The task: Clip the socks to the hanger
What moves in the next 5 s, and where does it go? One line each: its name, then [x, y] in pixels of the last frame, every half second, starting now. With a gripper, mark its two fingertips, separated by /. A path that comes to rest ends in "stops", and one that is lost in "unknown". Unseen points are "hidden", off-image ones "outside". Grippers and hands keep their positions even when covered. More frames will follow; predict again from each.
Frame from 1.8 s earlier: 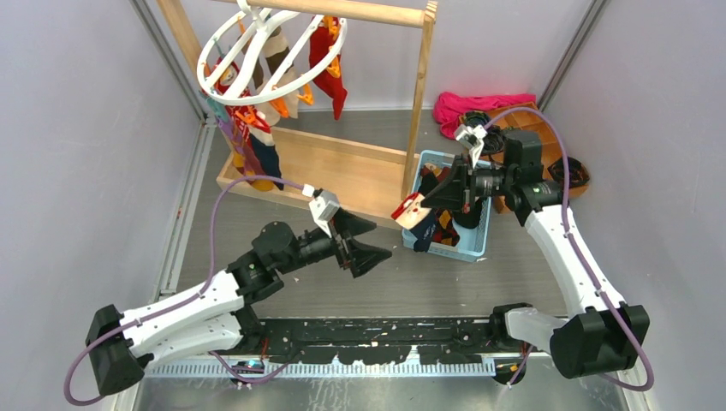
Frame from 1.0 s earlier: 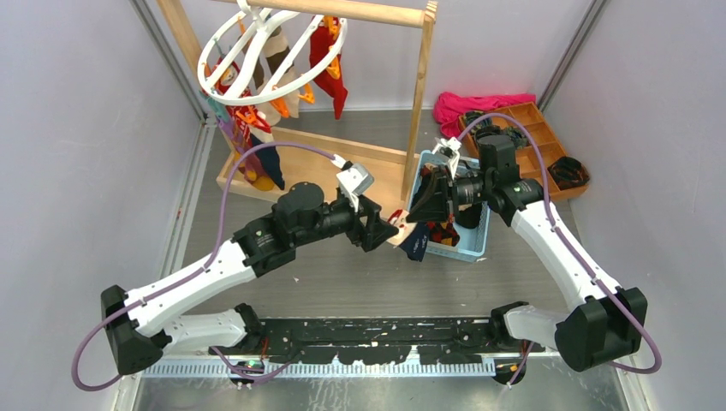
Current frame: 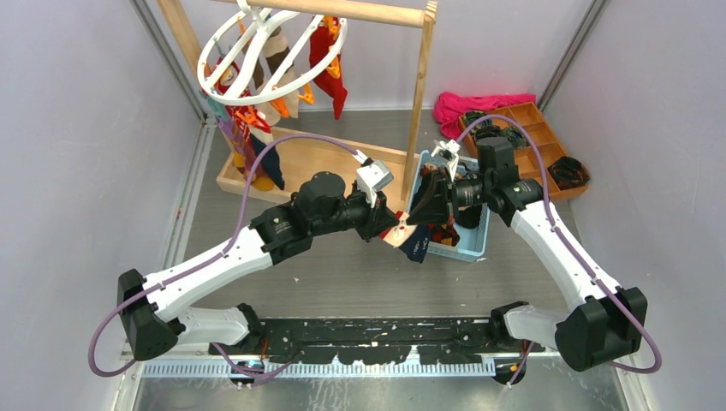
navy sock with red and cream cuff: [408, 237] [410, 242] [397, 245] [400, 251] [400, 254] [400, 256] [401, 259] [399, 260] [391, 265] stops
robot's left gripper: [397, 218]/[399, 221] [397, 224]/[397, 225] [391, 228]/[392, 230] [397, 232]/[397, 234] [385, 226]/[391, 245] [372, 237]/[381, 265] [387, 237]/[393, 258] [388, 247]/[388, 249] stops
robot's right gripper: [406, 221]/[406, 220] [407, 227]/[407, 224] [409, 253]/[404, 231] [403, 248]/[401, 238] [403, 246]/[403, 245] [405, 250]/[405, 250] [405, 250]/[405, 250] [405, 252]/[404, 248] stops

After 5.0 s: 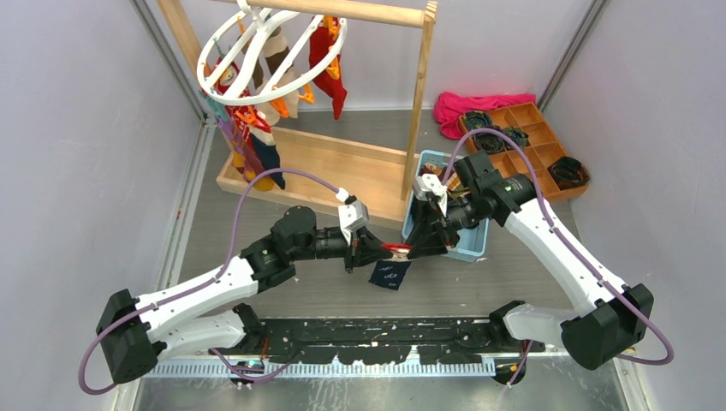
navy sock with red and cream cuff: [391, 268] [399, 271] [398, 273] [385, 257] [367, 227] [348, 198] [342, 189] [339, 187] stops
robot's left gripper: [392, 251]/[392, 253] [391, 246]/[393, 253] [383, 237]/[383, 238] [336, 229]/[341, 234] [281, 175]/[302, 181] [257, 142]/[282, 136] [268, 128]/[293, 124] [258, 119]/[283, 115] [263, 117]/[284, 113] [267, 107]/[287, 102] [269, 102]/[287, 97]
robot's right gripper: [407, 256]/[404, 248] [406, 255]/[406, 255] [407, 259]/[407, 258] [405, 231]/[405, 231] [379, 184]/[379, 184] [346, 170]/[346, 169] [338, 164]/[338, 164] [336, 164]/[337, 164] stops

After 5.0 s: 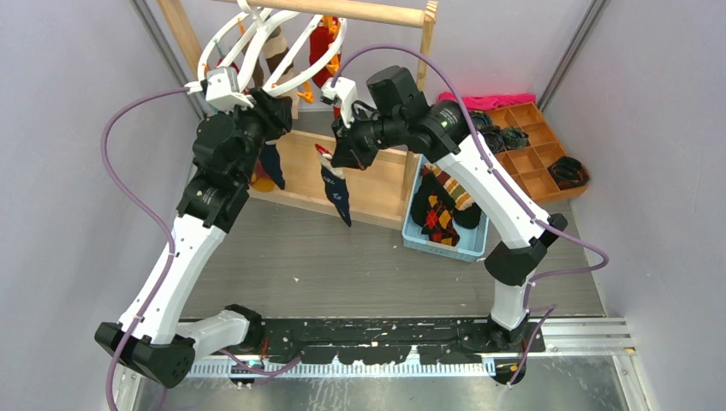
navy sock with red and cream cuff: [335, 185] [334, 183] [332, 179] [332, 179] [332, 179] [332, 179] [330, 176] [317, 171] [304, 163] stops
robot's right gripper: [332, 163]/[333, 163] [333, 162]/[333, 162] [330, 158]/[331, 158] [330, 158]/[330, 158] [330, 158]/[330, 158] [330, 158]/[330, 158] [330, 157]/[330, 157] [311, 148]/[311, 147] [302, 135]/[303, 134] [295, 134]/[296, 134] [292, 138]/[292, 138]

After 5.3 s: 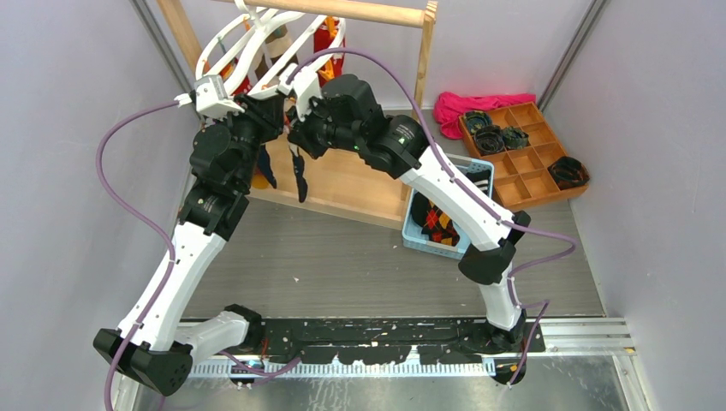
robot's left gripper: [270, 99]/[278, 95] [270, 99]/[277, 96] [270, 99]/[278, 96] [271, 99]/[278, 96] [266, 102]/[280, 95] [258, 106]/[277, 96] [260, 108]/[282, 104] [292, 159]/[313, 176] [314, 209]/[327, 227] [309, 219]/[325, 227] [296, 217]/[318, 227]
robot's right gripper: [289, 137]/[290, 137] [286, 139]/[286, 139] [285, 134]/[285, 134] [285, 128]/[285, 128] [285, 128]/[285, 128] [283, 133]/[288, 125] [296, 151]/[309, 128] [381, 172]/[394, 136] [435, 206]/[451, 175] [449, 207]/[469, 196] [445, 183]/[465, 178]

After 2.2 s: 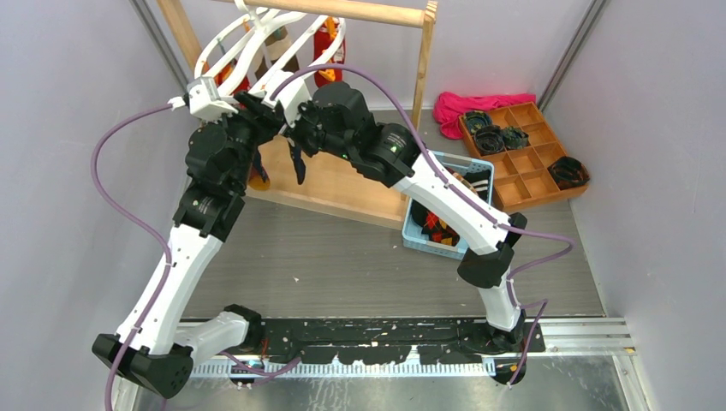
robot's left gripper: [262, 104]/[280, 95] [256, 106]/[276, 97] [273, 120]/[298, 126] [302, 184]/[319, 206] [314, 215]/[328, 230] [303, 215]/[322, 224] [294, 219]/[316, 228] [287, 221]/[311, 230] stops
robot's right gripper: [286, 129]/[286, 128] [283, 138]/[293, 122] [328, 158]/[342, 130] [407, 187]/[418, 149] [444, 214]/[461, 191] [447, 192]/[469, 184] [445, 187]/[465, 183] [444, 187]/[465, 184] [449, 183]/[469, 184] [455, 191]/[467, 192] [458, 185]/[473, 184]

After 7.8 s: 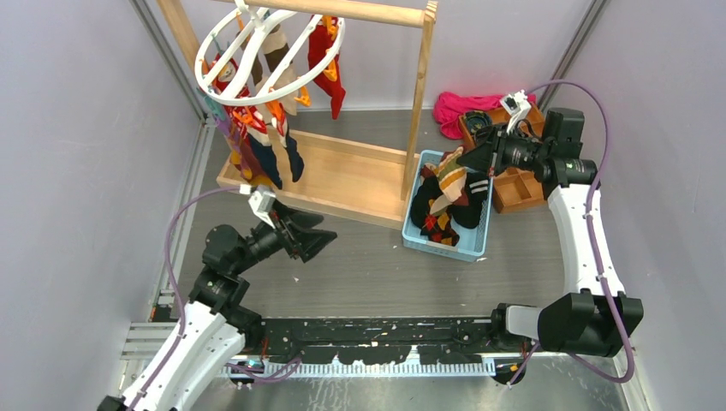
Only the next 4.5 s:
tan and maroon striped sock: [447, 181] [424, 193] [410, 205] [411, 211] [404, 214] [400, 220] [405, 230] [411, 246] [414, 252] [416, 256]
robot's left gripper: [324, 218]/[336, 232] [382, 235]/[397, 257] [397, 216]/[410, 226] [402, 212]/[407, 211] [401, 208]/[401, 209] [395, 231]/[396, 232] [396, 230]/[397, 232] [379, 236]/[392, 262] [378, 249]/[388, 270] [402, 249]/[407, 261]
robot's right gripper: [459, 159]/[459, 159] [428, 176]/[428, 176] [409, 199]/[409, 199] [408, 205]/[408, 205] [409, 207]/[409, 205] [410, 216]/[409, 204] [400, 221]/[399, 214] [407, 228]/[407, 227] [417, 258]/[416, 257] [417, 260]/[416, 260]

